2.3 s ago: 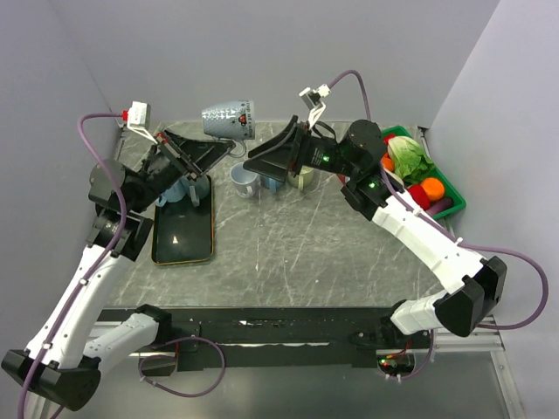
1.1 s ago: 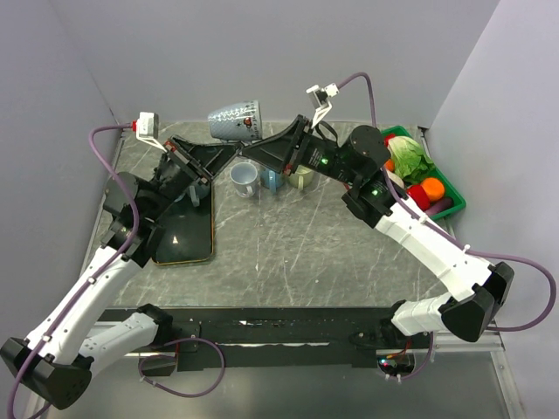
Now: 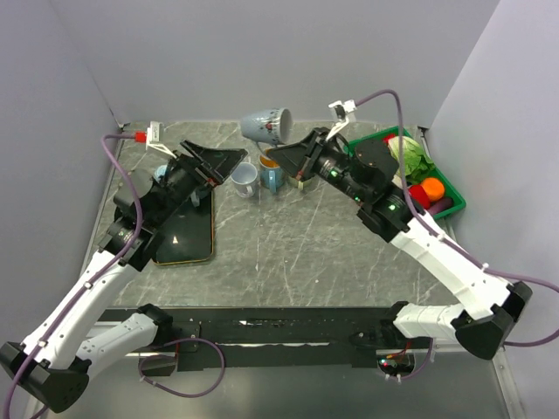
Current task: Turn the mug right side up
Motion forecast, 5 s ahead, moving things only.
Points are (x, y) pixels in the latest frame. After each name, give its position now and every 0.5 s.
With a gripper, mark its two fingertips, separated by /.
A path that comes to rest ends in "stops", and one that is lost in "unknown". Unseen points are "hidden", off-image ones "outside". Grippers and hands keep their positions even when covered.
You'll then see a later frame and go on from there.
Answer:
patterned grey-blue mug: (266, 127) (331, 157) (329, 172) hidden hidden (328, 173) stops
robot's left gripper: (231, 157)/(244, 150) (202, 173)/(226, 159) (201, 176)/(226, 164) (200, 183)/(226, 170) (197, 188)/(226, 175) (190, 189)/(219, 177) (172, 194)/(199, 183) (184, 200)/(204, 195) (191, 192)/(202, 190) (195, 192)/(196, 192) (195, 194)/(198, 194)
robot's right gripper: (269, 150)/(271, 149) (328, 175)/(330, 175) (327, 197)/(329, 197) (325, 192)/(327, 192) (322, 187)/(334, 188) (316, 178)/(343, 181) (316, 172)/(343, 175) (315, 166)/(342, 170) (314, 169)/(340, 172) (313, 171)/(339, 175) (309, 171)/(334, 175)

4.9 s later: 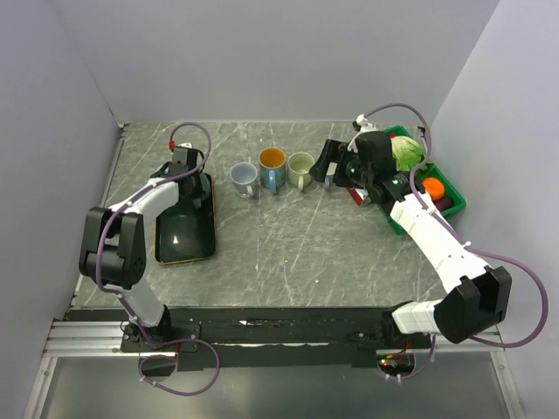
dark grey-green mug: (198, 185) (208, 162) (226, 132) (232, 125) (240, 128) (281, 139) (322, 150) (344, 187) (343, 195) stops
robot's left gripper: (195, 194)/(197, 194) (203, 176)/(205, 175) (227, 148)/(228, 147) (235, 146)/(235, 144) (236, 149)/(236, 147) (236, 165)/(242, 149) (219, 177)/(237, 164) (203, 178)/(227, 165) (200, 181)/(225, 169) (193, 183)/(220, 172) (157, 176)/(186, 164)
robot's right gripper: (311, 171)/(337, 175) (293, 168)/(313, 173) (248, 167)/(259, 174) (239, 153)/(244, 161) (238, 152)/(238, 153) (242, 161)/(243, 163) (318, 166)/(321, 167) (344, 214)/(347, 214) (344, 216)/(348, 216) (339, 210)/(353, 211) (337, 190)/(365, 194)

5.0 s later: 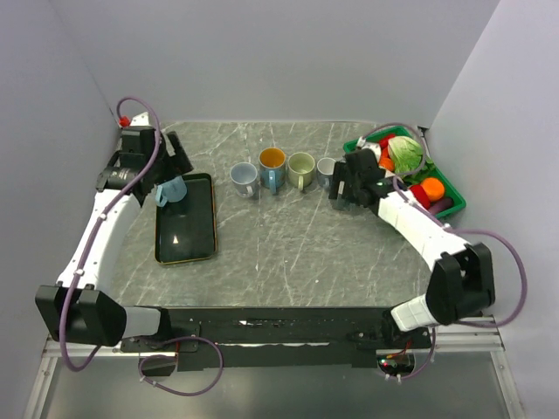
light blue faceted mug: (172, 189) (172, 189) (172, 189) (172, 189) (175, 186) (175, 186) (177, 185) (183, 166) (226, 149) (238, 134) (238, 127)
robot's left gripper: (160, 175)/(189, 164) (159, 188)/(188, 186) (154, 199)/(183, 198) (155, 202)/(179, 201) (162, 198)/(170, 197) (162, 194)/(170, 193) (165, 193)/(166, 193) (174, 182)/(175, 181) (229, 170)/(229, 169) (240, 156)/(240, 155) (243, 152)/(243, 151)
robot's right gripper: (336, 193)/(364, 197) (337, 170)/(365, 177) (331, 170)/(358, 176) (327, 172)/(352, 179) (325, 172)/(349, 179) (325, 176)/(348, 183) (324, 177)/(347, 184) (301, 178)/(321, 183) (252, 175)/(266, 180) (245, 159)/(255, 163) (247, 152)/(251, 154)

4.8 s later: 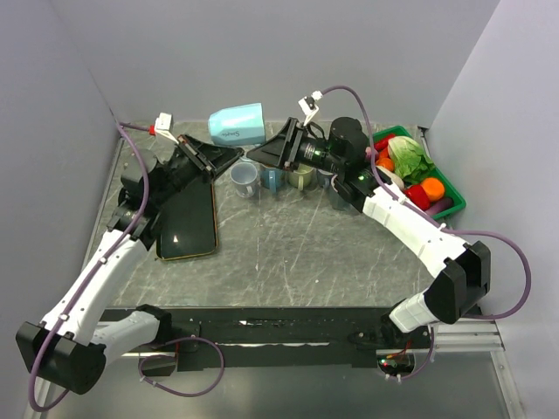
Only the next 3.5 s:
light blue faceted mug: (238, 126) (239, 130) (277, 133) (320, 164) (322, 196) (317, 198) stops
robot's left gripper: (241, 150)/(242, 150) (242, 153)/(242, 151) (219, 153)/(234, 144) (168, 145)/(195, 134) (165, 151)/(193, 138) (169, 154)/(197, 141) (169, 158)/(198, 144) (177, 169)/(208, 158)
robot's right gripper: (247, 154)/(252, 157) (248, 152)/(249, 152) (282, 155)/(285, 156) (324, 181)/(328, 181) (327, 213)/(331, 212) (317, 212)/(321, 211) (313, 211)/(321, 210) (309, 198)/(335, 196)

